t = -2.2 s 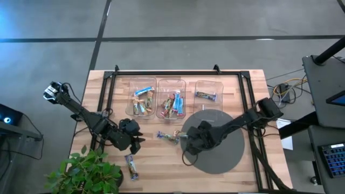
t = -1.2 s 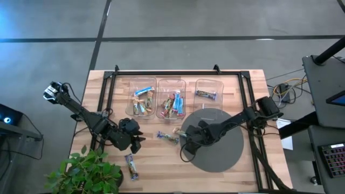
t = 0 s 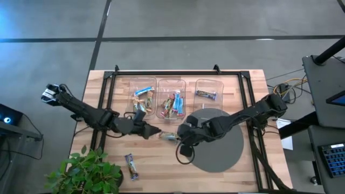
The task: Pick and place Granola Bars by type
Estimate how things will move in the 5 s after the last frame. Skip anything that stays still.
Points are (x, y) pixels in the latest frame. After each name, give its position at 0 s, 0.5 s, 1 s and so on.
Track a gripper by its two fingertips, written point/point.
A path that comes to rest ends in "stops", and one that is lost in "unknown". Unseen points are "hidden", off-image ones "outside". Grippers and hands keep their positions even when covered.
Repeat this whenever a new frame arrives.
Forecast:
gold and blue granola bar: (168, 136) (168, 135) (169, 135) (169, 134) (169, 134) (169, 134) (166, 129) (157, 115) (140, 105) hidden (145, 100)
robot's left gripper: (158, 128)/(160, 130) (158, 130)/(160, 131) (161, 131)/(162, 130) (166, 135)/(167, 135) (166, 132)/(168, 132) (167, 132)/(168, 132) (166, 131)/(167, 131) (159, 116)/(160, 116) (135, 92)/(137, 93) (137, 92)/(141, 95) (142, 96)/(147, 101)
robot's right gripper: (177, 138)/(178, 136) (178, 137)/(179, 135) (178, 137)/(179, 134) (178, 136)/(178, 133) (178, 136)/(178, 134) (178, 136)/(178, 134) (178, 137)/(179, 133) (185, 130)/(188, 122) (187, 124)/(191, 117) stops

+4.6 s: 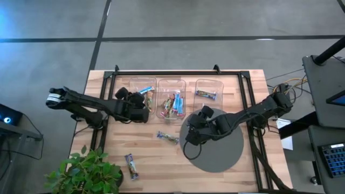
robot's left gripper: (137, 92)/(141, 96) (143, 98)/(148, 103) (144, 110)/(149, 115) (145, 120)/(149, 125) (146, 120)/(151, 125) (147, 125)/(151, 130) stops
robot's right gripper: (188, 125)/(192, 117) (189, 124)/(193, 117) (189, 127)/(193, 119) (184, 134)/(188, 127) (179, 145)/(181, 138) (175, 150)/(177, 143) (172, 146)/(175, 138) (173, 145)/(175, 137) (172, 142)/(174, 135) (172, 145)/(175, 138) (173, 143)/(174, 140)

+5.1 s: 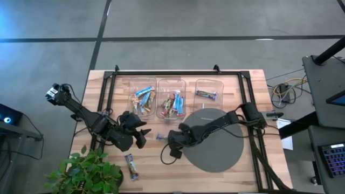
purple-ended granola bar: (167, 138) (183, 122) (199, 106) (203, 104) (202, 107) stops
purple and blue granola bar: (132, 167) (132, 167) (132, 167) (132, 167) (132, 167) (132, 167) (132, 167) (132, 167) (130, 165) (131, 161) (131, 160)
robot's left gripper: (147, 123)/(151, 129) (147, 123)/(151, 129) (147, 123)/(151, 129) (147, 123)/(150, 129) (147, 123)/(150, 129) (146, 126)/(150, 132) (143, 150)/(141, 157) (135, 157)/(132, 162) (133, 155)/(128, 160) (138, 149)/(134, 153) (137, 145)/(136, 150)
robot's right gripper: (173, 143)/(174, 141) (174, 127)/(176, 125) (204, 105)/(206, 104) (204, 111)/(207, 111) (193, 110)/(200, 106) (180, 125)/(185, 118) (180, 135)/(184, 128) (180, 135)/(184, 128) (181, 134)/(185, 128) (183, 134)/(187, 128) (184, 134)/(188, 127)

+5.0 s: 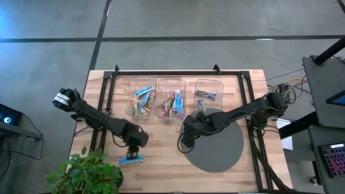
purple and blue granola bar: (131, 160) (131, 160) hidden hidden hidden hidden hidden hidden (189, 101) (204, 97) (213, 100)
robot's left gripper: (137, 145)/(136, 150) (134, 155)/(134, 160) (135, 159)/(135, 164) (138, 141)/(138, 146) (139, 143)/(140, 148) (139, 141)/(138, 146) (137, 146)/(137, 151) (149, 142)/(149, 143) (191, 98)/(192, 99) (206, 91)/(207, 92) (197, 83)/(199, 88)
robot's right gripper: (184, 134)/(188, 127) (184, 134)/(188, 127) (184, 134)/(188, 127) (184, 134)/(188, 127) (184, 134)/(189, 127) (185, 134)/(189, 127) (185, 134)/(189, 127) (186, 121)/(191, 115) (211, 98)/(219, 94) (226, 91)/(234, 88) (222, 100)/(228, 96)

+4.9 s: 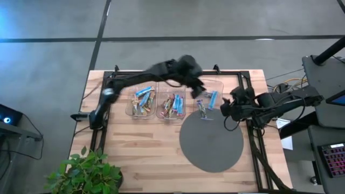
robot's left gripper: (205, 85)/(206, 90) (169, 93)/(170, 96) (142, 102)/(140, 106) (141, 112)/(140, 115) (136, 111)/(135, 115) (135, 115)/(134, 119) (136, 116)/(135, 120) (136, 119)/(134, 123) (137, 112)/(136, 118) stops
robot's right gripper: (224, 96)/(231, 92) (222, 102)/(226, 98) (233, 101)/(233, 97) (218, 116)/(219, 111) (219, 115)/(219, 110) (220, 113)/(219, 108) (219, 113)/(218, 109) (217, 116)/(216, 111) stops

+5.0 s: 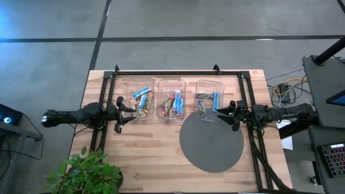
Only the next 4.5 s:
robot's right gripper: (217, 116)/(216, 111) (219, 118)/(218, 112) (220, 124)/(218, 116) stops

